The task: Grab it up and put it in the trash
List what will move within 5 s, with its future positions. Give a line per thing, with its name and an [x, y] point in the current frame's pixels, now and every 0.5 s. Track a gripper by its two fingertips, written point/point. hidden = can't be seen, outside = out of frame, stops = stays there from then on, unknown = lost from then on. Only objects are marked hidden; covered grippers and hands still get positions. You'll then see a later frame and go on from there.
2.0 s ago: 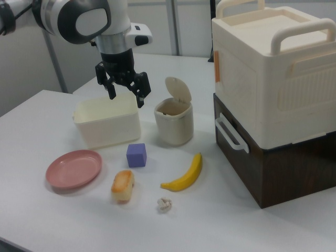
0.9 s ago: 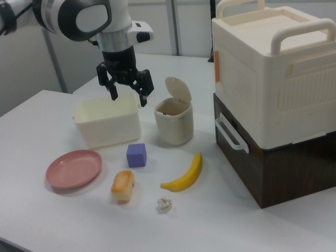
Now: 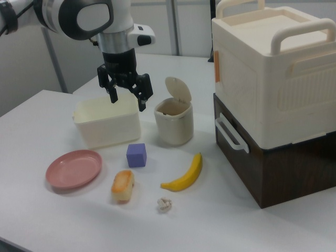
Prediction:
gripper: [142, 109]/[116, 102] [143, 107]/[117, 100] [143, 106]/[115, 101] [142, 108]/[112, 104] [142, 110]/[112, 106] [150, 134]/[124, 130] [164, 157]/[138, 156] [170, 178]/[144, 179] [170, 196]/[146, 196] [172, 199]/[148, 199] [180, 199]/[155, 200]

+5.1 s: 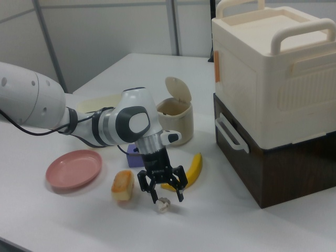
crumpled paper ball: [163, 205] [163, 182] [163, 159] [163, 136] [167, 122] [171, 109] hidden hidden hidden hidden hidden
gripper: [181, 200]/[157, 202] [174, 207]/[167, 207] [174, 199]/[170, 200] [163, 135]/[161, 135] [160, 105]/[157, 105] [170, 102]/[168, 101] [173, 105]/[170, 105] [179, 104]/[164, 100] [178, 96]/[160, 92] [161, 85]/[141, 81] [145, 99]/[125, 91]

